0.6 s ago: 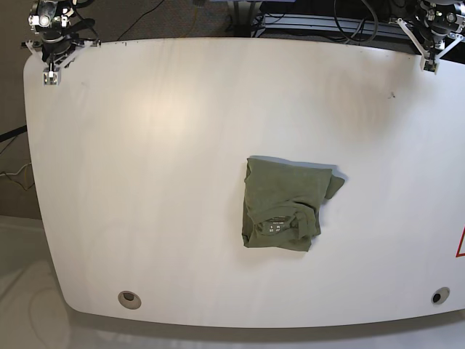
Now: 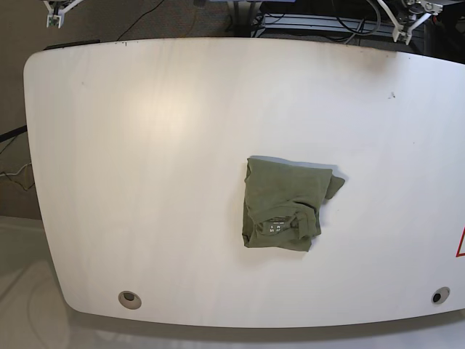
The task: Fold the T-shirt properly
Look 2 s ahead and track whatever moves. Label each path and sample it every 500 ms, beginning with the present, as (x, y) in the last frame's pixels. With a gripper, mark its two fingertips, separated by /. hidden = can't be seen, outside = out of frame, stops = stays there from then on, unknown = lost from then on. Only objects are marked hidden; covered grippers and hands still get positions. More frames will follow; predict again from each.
robot's left gripper: (395, 12)/(395, 12) outside outside outside (312, 6)/(312, 5)
robot's right gripper: (68, 11)/(68, 10) outside outside outside (181, 2)/(181, 2)

